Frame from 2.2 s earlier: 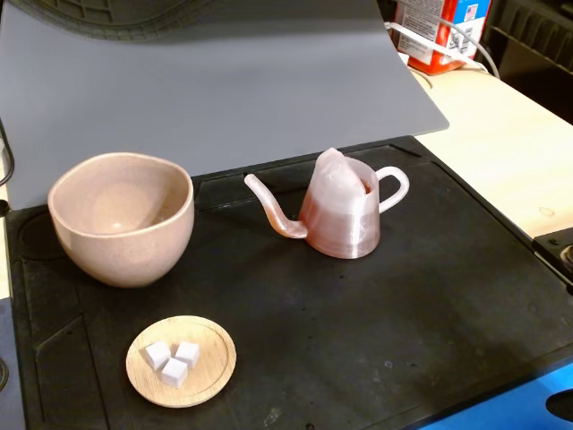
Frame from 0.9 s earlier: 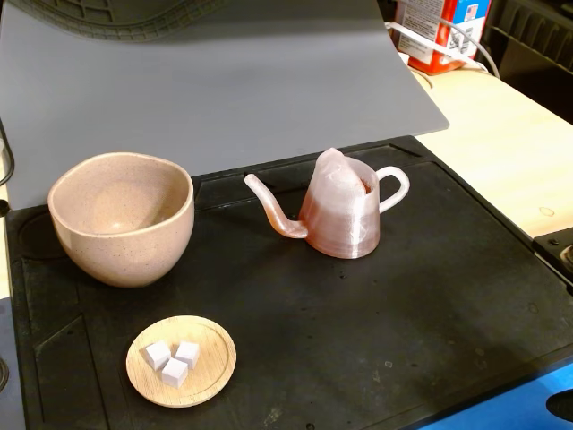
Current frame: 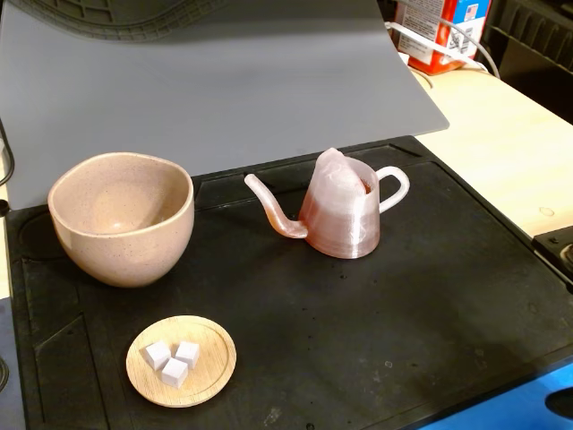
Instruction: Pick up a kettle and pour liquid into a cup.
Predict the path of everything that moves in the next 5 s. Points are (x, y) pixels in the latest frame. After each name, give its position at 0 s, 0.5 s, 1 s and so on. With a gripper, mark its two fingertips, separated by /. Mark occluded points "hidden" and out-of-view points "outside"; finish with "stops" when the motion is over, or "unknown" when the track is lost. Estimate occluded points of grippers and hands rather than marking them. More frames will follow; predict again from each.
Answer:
gripper: outside (534, 313)/(534, 313) (498, 250)/(498, 250) (465, 215)/(465, 215) (447, 197)/(418, 205) (424, 181)/(395, 192) (395, 184)/(368, 198) (395, 171)/(367, 184) (387, 175)/(360, 189) (394, 168)/(367, 180) (396, 168)/(394, 169)

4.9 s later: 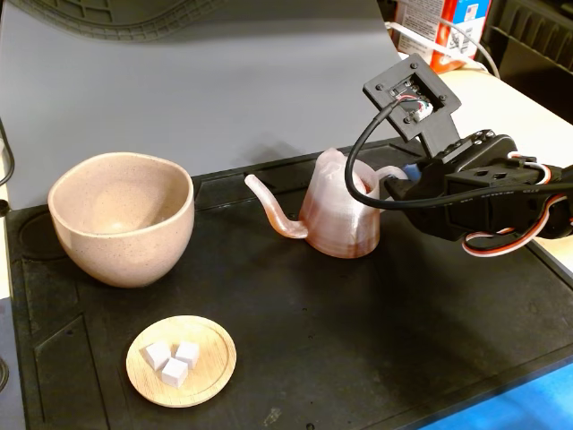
translucent pink kettle: (336, 206) (336, 205) (335, 204) (341, 156) (336, 119) (297, 123) (292, 123) (275, 113) (266, 127) (252, 131) (257, 117)
gripper: (395, 168)/(386, 172) (396, 168)/(394, 169) (396, 162)/(394, 163) (402, 106)/(400, 106) (405, 67)/(402, 68) (363, 85)/(360, 86) (353, 87)/(351, 88) (339, 64)/(337, 65) (333, 64)/(331, 65) (302, 51)/(300, 53) (296, 11)/(295, 13)

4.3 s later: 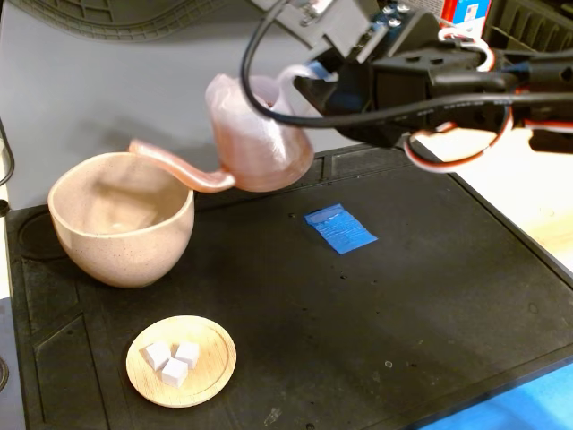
translucent pink kettle: (250, 136) (255, 123) (260, 109) (262, 102) (292, 99) (321, 96) (339, 119) (337, 181) (340, 192) (340, 198) (335, 202)
gripper: (302, 62)/(300, 64) (297, 8)/(296, 11) (295, 10)/(294, 13) (295, 10)/(294, 13) (295, 11)/(294, 13) (329, 10)/(327, 11) (413, 98)/(411, 99) (394, 132)/(392, 133) (398, 151)/(396, 152) (389, 162)/(372, 173) (380, 172)/(358, 187)

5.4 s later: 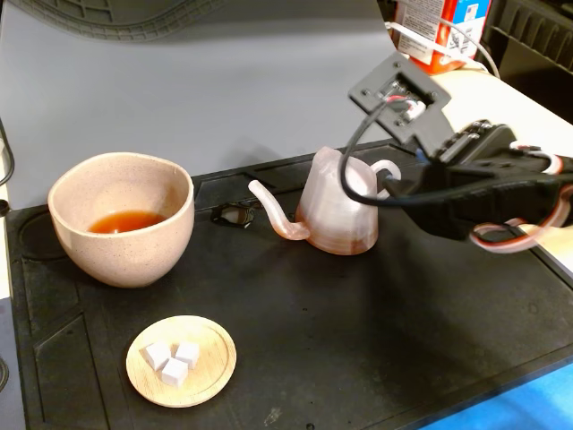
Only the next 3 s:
gripper: (388, 170)/(366, 185) (452, 155)/(435, 165) (498, 98)/(498, 98) (521, 264)/(521, 264) outside stops

